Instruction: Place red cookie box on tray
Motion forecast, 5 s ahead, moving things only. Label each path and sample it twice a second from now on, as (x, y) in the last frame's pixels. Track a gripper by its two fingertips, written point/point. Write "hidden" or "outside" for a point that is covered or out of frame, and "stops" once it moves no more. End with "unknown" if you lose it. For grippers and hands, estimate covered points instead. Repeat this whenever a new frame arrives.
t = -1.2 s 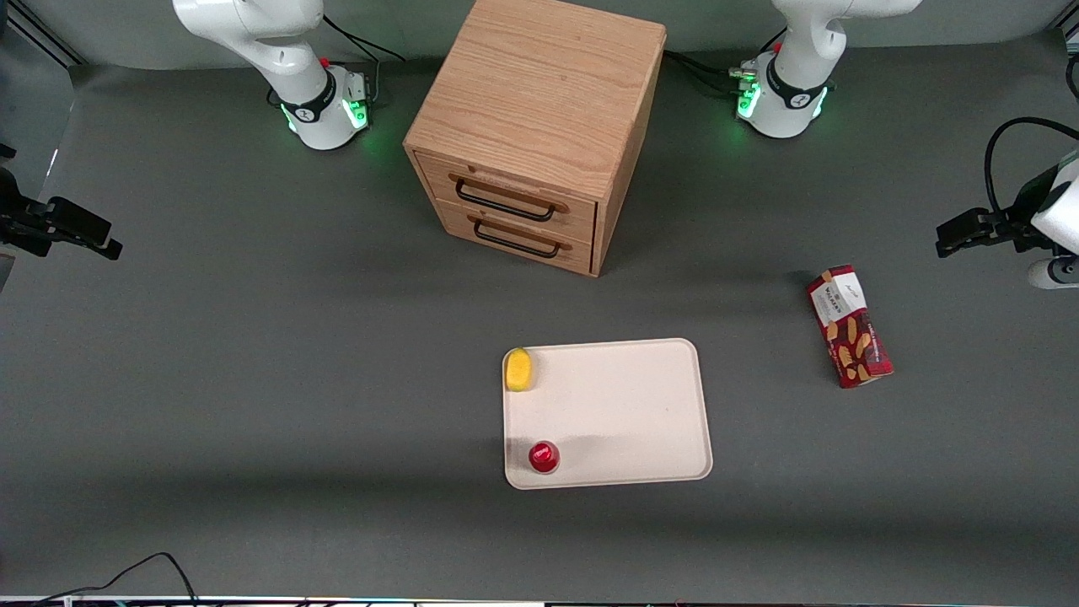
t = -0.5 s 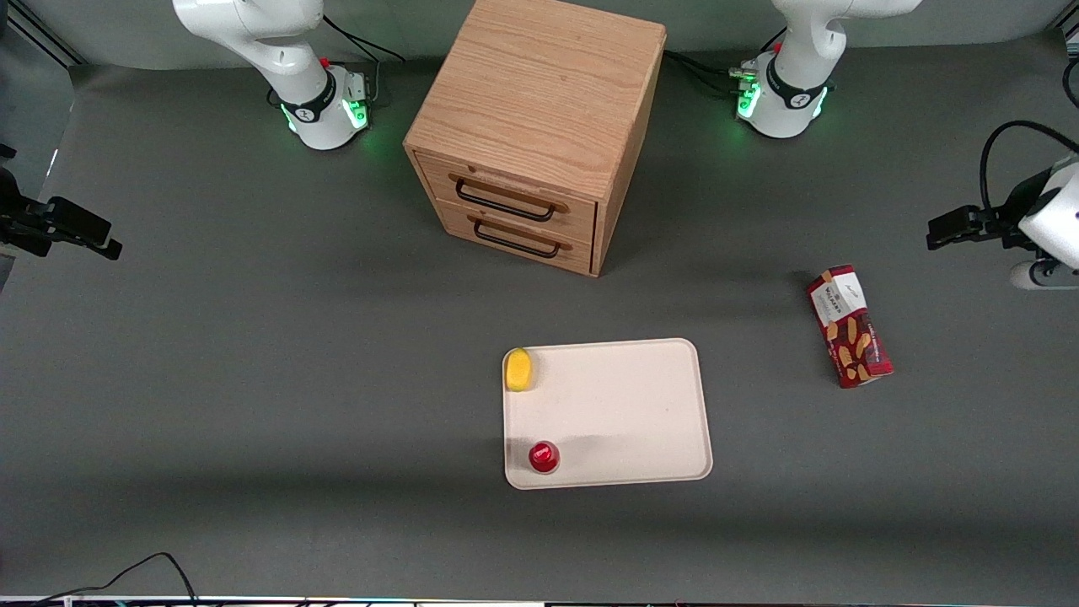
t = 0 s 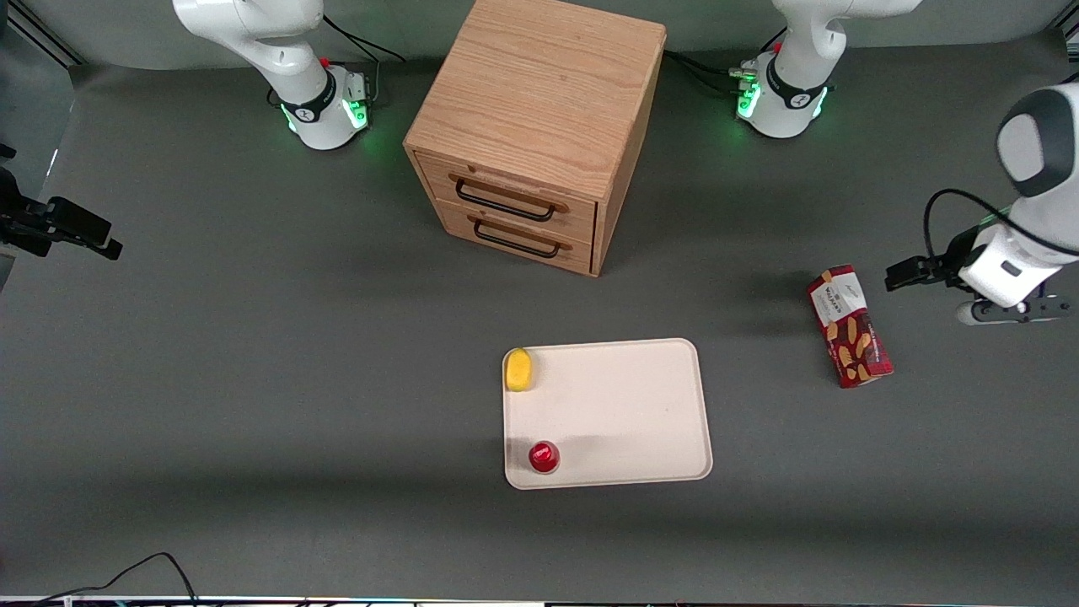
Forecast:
red cookie box: (850, 327) (850, 327) (848, 327) (876, 292) (917, 245) (968, 186) (840, 222) (704, 323) (660, 377) stops
gripper: (888, 287)/(942, 283) (849, 318)/(896, 312) (836, 338)/(859, 335) (849, 333)/(853, 332) (927, 245)/(932, 245) (966, 203)/(972, 203) (828, 243)/(834, 242) (684, 348)/(688, 346) (662, 397)/(665, 395) (661, 395)/(664, 393) (653, 400)/(676, 390)

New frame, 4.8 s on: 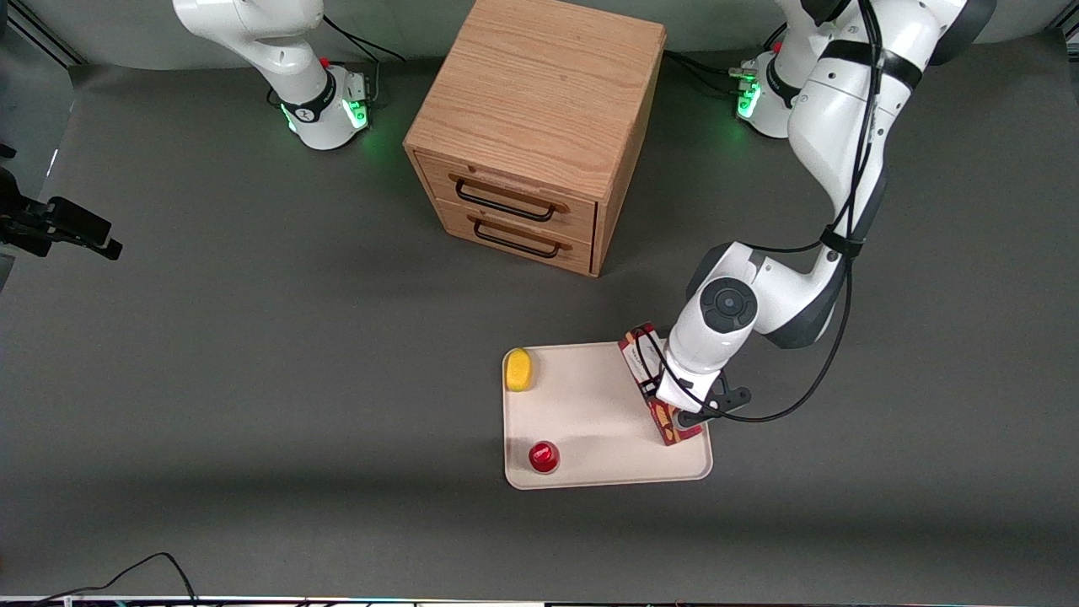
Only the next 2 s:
gripper: (659, 397)/(668, 393) (653, 396)/(695, 377) (707, 330)/(766, 310) (876, 252)/(950, 243) (977, 194)/(1057, 194)

